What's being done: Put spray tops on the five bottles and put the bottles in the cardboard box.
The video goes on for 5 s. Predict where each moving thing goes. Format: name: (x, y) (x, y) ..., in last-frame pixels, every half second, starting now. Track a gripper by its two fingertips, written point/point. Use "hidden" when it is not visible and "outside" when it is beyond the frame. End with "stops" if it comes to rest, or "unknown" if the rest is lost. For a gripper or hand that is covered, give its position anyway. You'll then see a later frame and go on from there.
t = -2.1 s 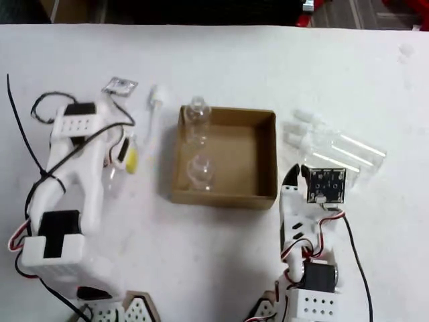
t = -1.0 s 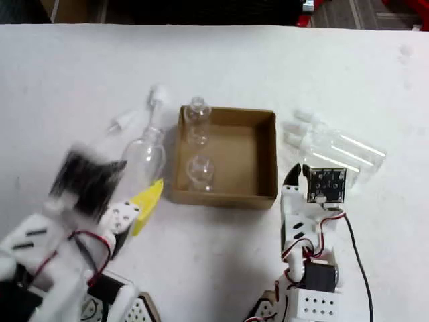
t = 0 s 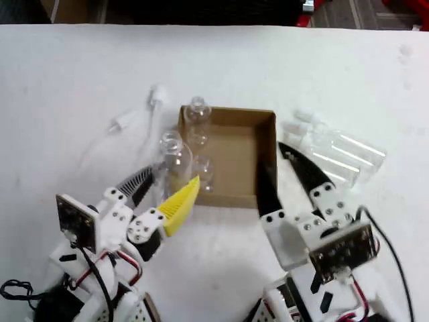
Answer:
clear plastic bottle: (172, 169) (174, 170) (176, 172) (178, 173) (176, 176) (174, 180) (193, 159) (245, 121) (240, 128) (236, 135) (228, 139)
left gripper: (162, 164)/(199, 176) (164, 165)/(200, 178) (166, 166)/(201, 180) (168, 167)/(202, 182) (166, 167)/(201, 184) (165, 167)/(200, 186) (159, 172)/(205, 202) (137, 169)/(193, 187) (107, 155)/(165, 153) (104, 153)/(161, 151) (103, 152)/(158, 149)
right gripper: (260, 158)/(278, 142) (229, 154)/(250, 138) (199, 150)/(223, 134) (168, 146)/(195, 131) (165, 153)/(188, 138) (162, 160)/(180, 145) (181, 135)/(201, 124) (237, 88)/(257, 81) (235, 97)/(252, 93) (232, 107)/(248, 103) (223, 115)/(239, 110)

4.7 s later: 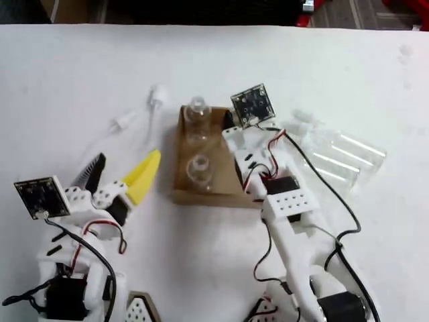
clear plastic bottle: (232, 137) (225, 140) stops
clear plastic bottle: (200, 174) (200, 174) (200, 174) (200, 174) hidden hidden hidden hidden hidden hidden (187, 171)
right gripper: (228, 110)/(243, 106) (221, 119)/(237, 113) (217, 120)/(238, 113) (221, 118)/(245, 111) (205, 142)/(228, 131) (190, 161)/(214, 148) (183, 164)/(206, 150) (184, 160)/(209, 147) (210, 154)/(236, 144) (236, 149)/(264, 141) (260, 158)/(289, 151)

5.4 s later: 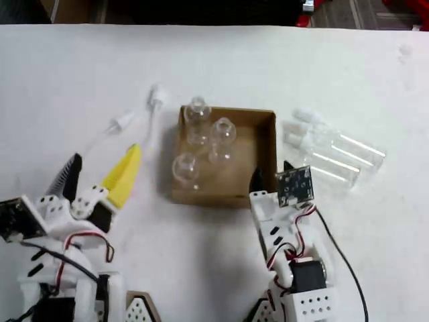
left gripper: (78, 153)/(137, 144) (72, 174)/(82, 174) (96, 176)/(104, 177) (99, 177)/(106, 177) (105, 178)/(112, 179) stops
right gripper: (258, 168)/(285, 160) (268, 164)/(296, 157) (268, 164)/(296, 157) (271, 163)/(298, 156) (283, 157)/(310, 154) (297, 142)/(325, 140) (312, 151)/(337, 138) (312, 166)/(333, 147) (310, 168)/(330, 148) (310, 168)/(327, 147) (315, 166)/(329, 144)

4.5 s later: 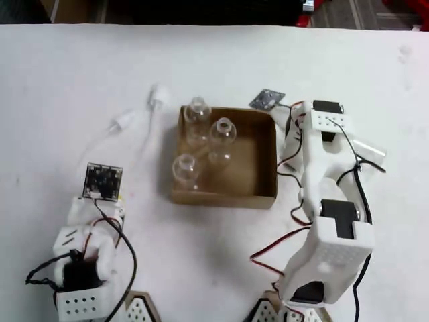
white spray top: hidden hidden (296, 148) (296, 148) (296, 149) (296, 149) (296, 150) (294, 156) (294, 155) (294, 155) hidden
right gripper: (310, 168)/(327, 147) (315, 166)/(329, 144) (320, 164)/(331, 141) (323, 159)/(338, 138) (325, 154)/(344, 136) (325, 154)/(342, 136) (323, 156)/(338, 137) (324, 150)/(334, 137) (328, 133)/(341, 123) (321, 106)/(339, 103) (284, 82)/(301, 84)

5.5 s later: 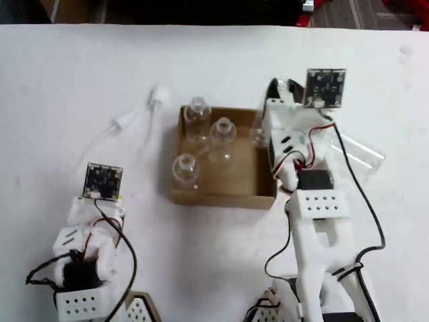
clear plastic bottle: (268, 119) (262, 114) (260, 117) (260, 119) (260, 121) (260, 123) (260, 130) (255, 137) (252, 141) stops
right gripper: (276, 78)/(290, 79) (264, 75)/(278, 74) (260, 82)/(273, 81) (258, 86)/(270, 86) (258, 89)/(271, 87) (257, 97)/(278, 93) (272, 87)/(288, 89) (273, 94)/(289, 96) (274, 100)/(289, 102) (269, 105)/(283, 107) (266, 108)/(281, 110)

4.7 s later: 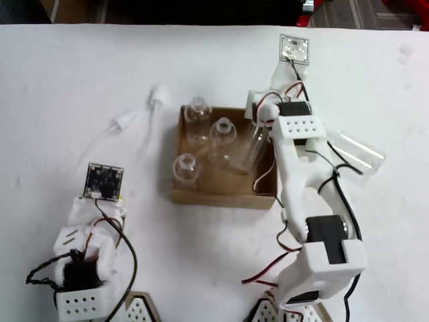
clear plastic bottle: (253, 141) (250, 140) (252, 136) (264, 123) (259, 115) (254, 121) (255, 124) (256, 127) stops
right gripper: (266, 107)/(281, 109) (266, 109)/(280, 111) (267, 106)/(281, 108) (272, 93)/(286, 94) (264, 80)/(279, 80) (256, 91)/(269, 89) (253, 95)/(269, 91) (253, 96)/(274, 90) (261, 91)/(285, 86) (291, 109)/(319, 107) (290, 140)/(317, 138)

